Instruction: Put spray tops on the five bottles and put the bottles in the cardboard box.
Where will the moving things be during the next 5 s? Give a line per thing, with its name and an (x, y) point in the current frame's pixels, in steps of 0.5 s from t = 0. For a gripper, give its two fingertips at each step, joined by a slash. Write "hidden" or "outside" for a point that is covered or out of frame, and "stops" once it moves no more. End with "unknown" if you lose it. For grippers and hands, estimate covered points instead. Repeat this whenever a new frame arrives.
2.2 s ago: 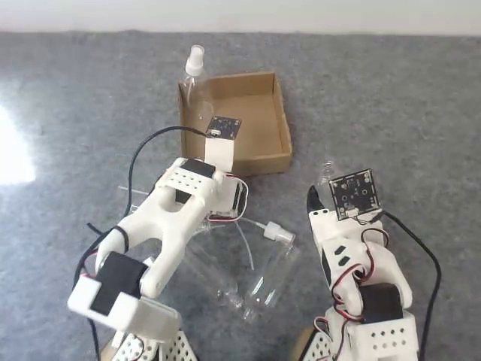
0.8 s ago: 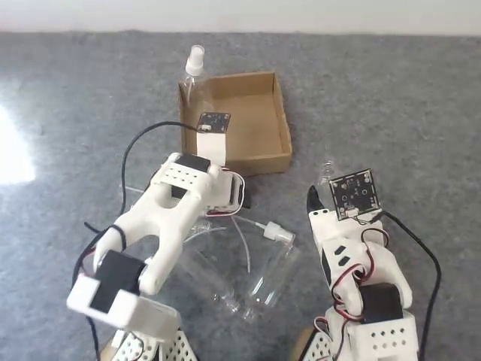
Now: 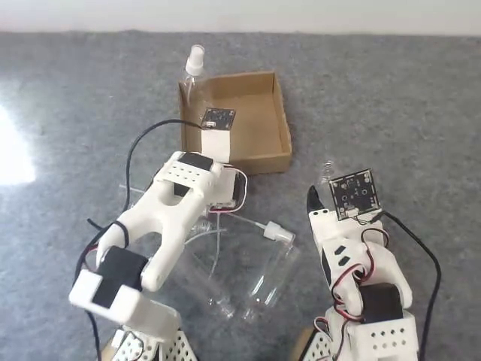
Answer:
white spray top with tube: (217, 202) (217, 202) (217, 202) (217, 202) (215, 201) (212, 200) (211, 200) (210, 200) (209, 198) (207, 192) (198, 173)
left gripper: (209, 193)/(233, 195) (194, 189)/(223, 191) (194, 192)/(223, 193) (194, 195)/(223, 196) (197, 196)/(223, 196) (201, 196)/(222, 196) (203, 195)/(219, 196) (204, 195)/(216, 196) (204, 192)/(215, 193) (201, 187)/(213, 188) (192, 170)/(205, 170)

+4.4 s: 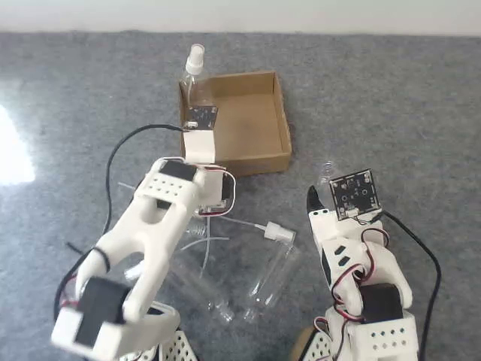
white spray top with tube: (208, 196) (200, 177) (192, 160) (183, 140) (169, 124) (147, 125) (125, 126) (121, 125) (129, 124) (141, 125) (155, 127)
clear plastic bottle: (331, 192) (325, 194) (320, 196) (320, 196) (317, 196) (300, 197) (283, 198) (269, 201) (257, 206) (249, 209) (244, 211)
left gripper: (203, 190)/(214, 191) (194, 173)/(207, 173) (186, 158)/(201, 158) (175, 138)/(194, 138) (161, 121)/(184, 119) (139, 122)/(163, 117) (116, 124)/(141, 116) (112, 124)/(138, 115) (119, 124)/(147, 114) (131, 125)/(161, 116) (145, 127)/(176, 119)
right gripper: (312, 186)/(345, 181) (306, 189)/(339, 183) (301, 191)/(334, 184) (301, 191)/(334, 184) (298, 191)/(331, 184) (279, 193)/(312, 180) (261, 194)/(293, 177) (246, 199)/(277, 178) (233, 206)/(262, 183) (224, 210)/(252, 186) (218, 212)/(247, 187)

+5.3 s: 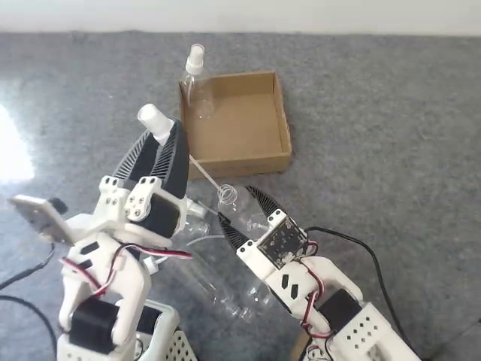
white spray top with tube: (159, 128) (165, 131) (171, 135) (165, 134) (181, 140) (198, 147) (215, 155) (222, 159) (223, 162) (225, 173) (226, 185)
left gripper: (150, 128)/(180, 120) (156, 131)/(184, 124) (162, 134)/(189, 129) (156, 134)/(183, 127) (172, 140)/(198, 135) (189, 145)/(214, 143) (206, 151)/(231, 152) (212, 154)/(238, 157) (214, 157)/(238, 161) (216, 159)/(242, 165) (213, 159)/(242, 166)

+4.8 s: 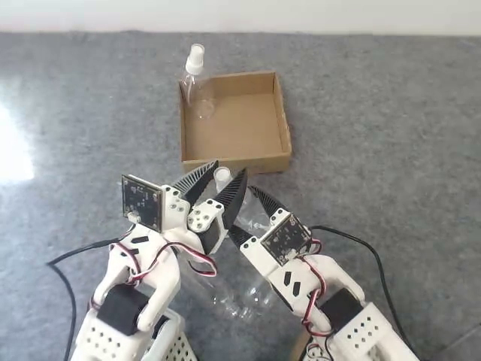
white spray top with tube: (226, 185) (224, 185) (224, 185) (225, 186) (226, 186) (228, 186) (228, 185) (234, 177) (234, 177) (229, 179) (235, 180)
left gripper: (218, 159)/(247, 167) (207, 158)/(235, 164) (193, 152)/(222, 155) (178, 146)/(208, 148) (181, 152)/(209, 153) (181, 153)/(210, 155) (166, 151)/(194, 152) (152, 146)/(180, 143) (154, 150)/(182, 146) (181, 153)/(209, 153) (195, 155)/(222, 159)

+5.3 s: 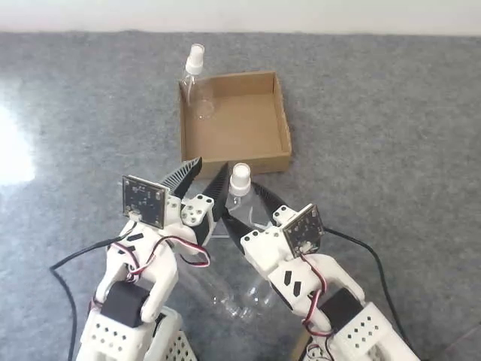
white spray top with tube: (240, 181) (244, 187) (248, 192) (248, 194) (249, 194) (252, 193) (254, 192) (257, 195) (265, 191) (281, 172) (296, 158)
clear plastic bottle: (244, 207) (245, 206) (246, 206) (245, 205) (244, 204) (247, 203) (249, 203) (252, 207) (260, 206) (269, 182) (274, 158)
left gripper: (201, 156)/(228, 162) (207, 159)/(232, 166) (210, 161)/(236, 169) (206, 162)/(232, 169) (187, 162)/(213, 166) (159, 165)/(185, 165) (131, 168)/(156, 164) (113, 172)/(137, 165) (101, 175)/(125, 167) stops
right gripper: (221, 207)/(251, 182) (221, 209)/(253, 183) (222, 211)/(254, 183) (221, 209)/(254, 184) (221, 204)/(256, 184) (224, 203)/(259, 185) (227, 201)/(262, 185) (231, 206)/(265, 190) (240, 205)/(274, 189) (249, 181)/(288, 166) (254, 160)/(297, 140)

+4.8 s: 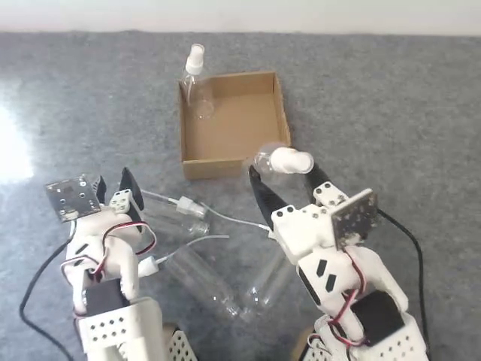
white spray top with tube: (289, 161) (306, 154) (278, 118) (251, 102) (231, 91) (216, 87) (199, 82) (189, 91) stops
clear plastic bottle: (271, 165) (279, 147) (262, 125) (239, 111) (223, 105) (212, 105) (199, 105) (193, 117) stops
right gripper: (250, 165)/(294, 148) (259, 151)/(302, 127) (239, 126)/(289, 110) (217, 113)/(265, 97) (203, 104)/(246, 88) (193, 103)/(228, 85) (180, 103)/(214, 86) (174, 111)/(207, 96) stops

